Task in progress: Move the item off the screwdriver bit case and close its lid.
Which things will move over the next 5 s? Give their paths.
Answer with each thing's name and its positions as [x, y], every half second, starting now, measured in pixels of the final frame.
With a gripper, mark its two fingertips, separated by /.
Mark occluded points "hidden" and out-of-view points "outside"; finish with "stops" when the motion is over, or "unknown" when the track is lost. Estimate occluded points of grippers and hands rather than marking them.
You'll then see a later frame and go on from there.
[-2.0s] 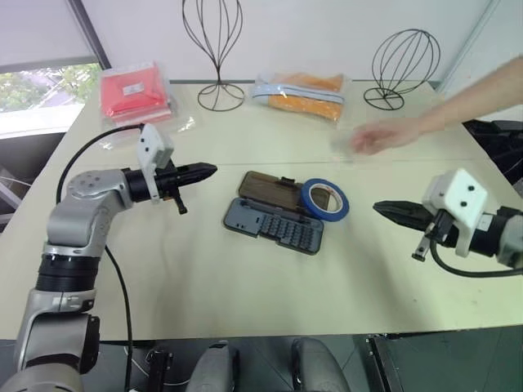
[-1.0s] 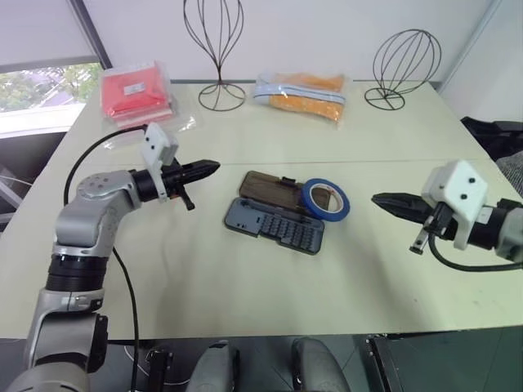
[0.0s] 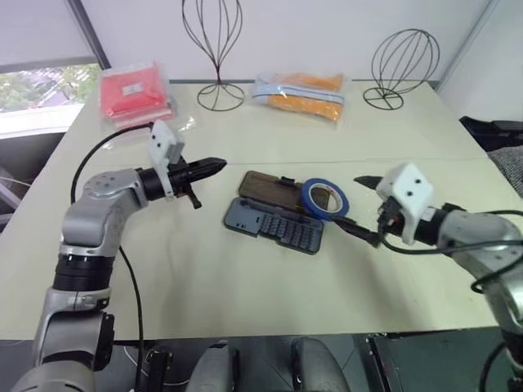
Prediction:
blue tape roll: [325, 199] [325, 199] [323, 198] [389, 161] [493, 143] [485, 219] [484, 234] stops
screwdriver bit case with dark translucent lid: [278, 212] [278, 212] [278, 212] [278, 212] [278, 212] [272, 212] [271, 212] [271, 212] [271, 212] [277, 219] [284, 229]
right gripper: [354, 179]/[331, 217] [320, 179]/[301, 194] [303, 190]/[302, 197] [371, 159]/[370, 165] [473, 140]/[473, 148] [470, 156]/[469, 200] [472, 146]/[439, 165] [400, 157]/[368, 167] [327, 188]/[319, 203] [309, 195]/[308, 206] [307, 198]/[308, 202]

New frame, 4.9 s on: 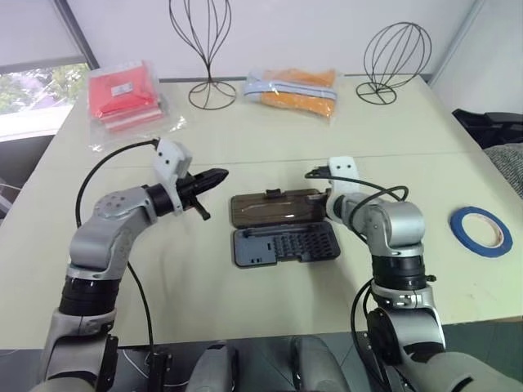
screwdriver bit case with dark translucent lid: [284, 228] [284, 234] [285, 239] [282, 246] [279, 255] [280, 262] [280, 264] stops
left gripper: [228, 171]/[228, 173] [228, 171]/[228, 173] [228, 171]/[228, 174] [228, 171]/[228, 174] [228, 171]/[228, 174] [228, 172]/[228, 174] [237, 198]/[237, 200] [246, 267]/[245, 270] [252, 280]/[251, 284] stops
right gripper: [306, 197]/[307, 201] [311, 203]/[312, 207] [316, 210]/[316, 214] [312, 213]/[312, 217] [308, 218]/[308, 223] [310, 223]/[308, 233] [309, 200]/[307, 207] [300, 204]/[299, 207] [292, 220]/[292, 223] [291, 226]/[291, 229] [290, 224]/[291, 228]

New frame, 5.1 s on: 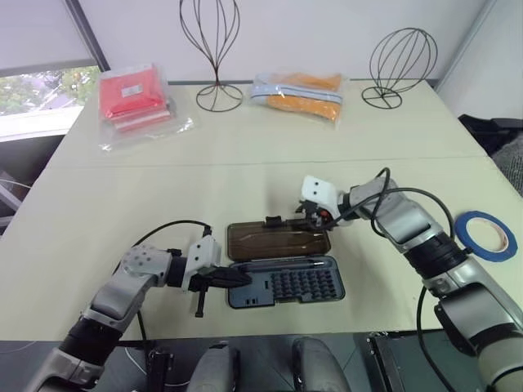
screwdriver bit case with dark translucent lid: [284, 264] [280, 263] [272, 256] [270, 251] [267, 245] [268, 244] [270, 248] [273, 257] [276, 268] stops
left gripper: [252, 278]/[251, 282] [249, 275]/[248, 278] [240, 256]/[240, 260] [238, 232]/[238, 235] [236, 207]/[236, 209] [241, 203]/[241, 206] [245, 213]/[245, 215] [249, 237]/[248, 240] [252, 275]/[250, 278] [255, 257]/[253, 261] [269, 237]/[268, 239]
right gripper: [290, 224]/[291, 227] [288, 220]/[289, 228] [290, 216]/[291, 223] [289, 208]/[290, 215] [288, 201]/[289, 207] [298, 188]/[294, 205] [328, 178]/[314, 214] [344, 188]/[328, 225] [335, 194]/[320, 230] [302, 243]/[297, 278] [279, 299]/[279, 302]

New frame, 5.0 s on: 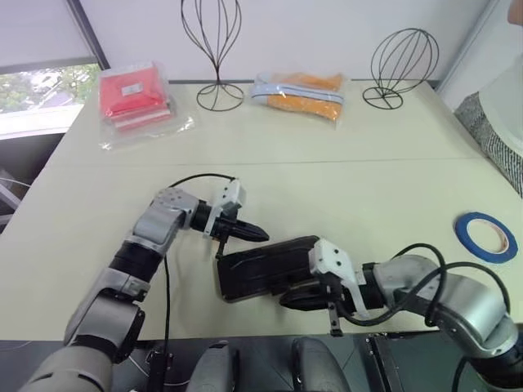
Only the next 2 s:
left gripper: [269, 237]/[268, 239] [282, 241]/[280, 244] [287, 243]/[285, 246] [286, 244]/[285, 248] [287, 240]/[285, 243]
right gripper: [279, 299]/[279, 302] [273, 290]/[272, 293] [274, 283]/[273, 286] [282, 278]/[281, 282] [293, 281]/[292, 284]

